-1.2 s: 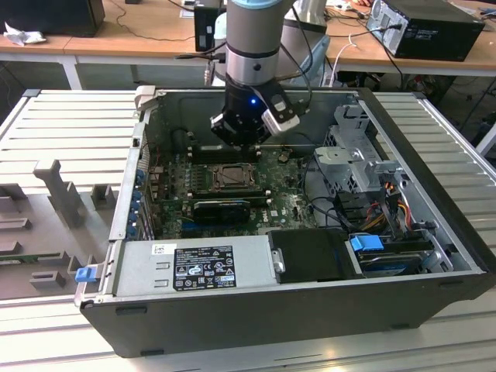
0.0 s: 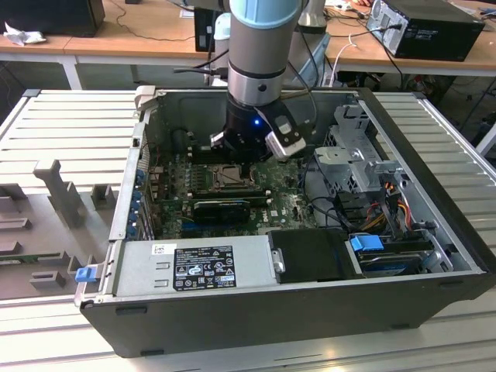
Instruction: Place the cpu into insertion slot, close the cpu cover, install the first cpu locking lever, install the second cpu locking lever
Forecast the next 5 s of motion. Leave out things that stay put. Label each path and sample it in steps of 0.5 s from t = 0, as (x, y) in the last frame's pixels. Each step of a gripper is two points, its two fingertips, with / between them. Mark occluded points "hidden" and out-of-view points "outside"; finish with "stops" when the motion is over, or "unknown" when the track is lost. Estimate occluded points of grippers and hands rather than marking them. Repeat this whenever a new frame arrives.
metal cpu locking lever: (235, 181) (235, 181) (234, 181) (234, 183) (233, 185) (232, 186) stops
gripper: (244, 176)/(244, 176) (243, 177)/(243, 177) (240, 177)/(240, 177) (235, 180)/(235, 180) (228, 182)/(228, 182) (226, 185)/(225, 186) (217, 186)/(216, 186) (214, 184)/(213, 184) (213, 186)/(213, 186) stops

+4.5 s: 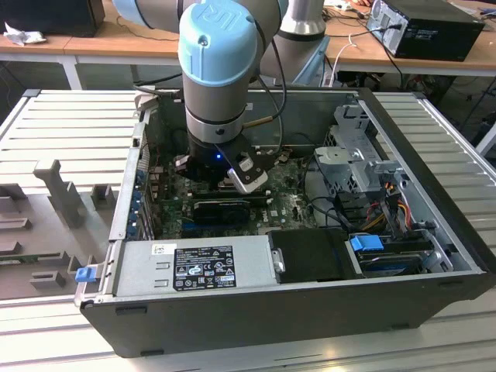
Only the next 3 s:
gripper: (213, 187)/(213, 187) (213, 190)/(213, 190) (213, 190)/(212, 190) (213, 188)/(212, 188) (212, 185)/(212, 185) (212, 178)/(212, 178) (212, 172)/(212, 172)

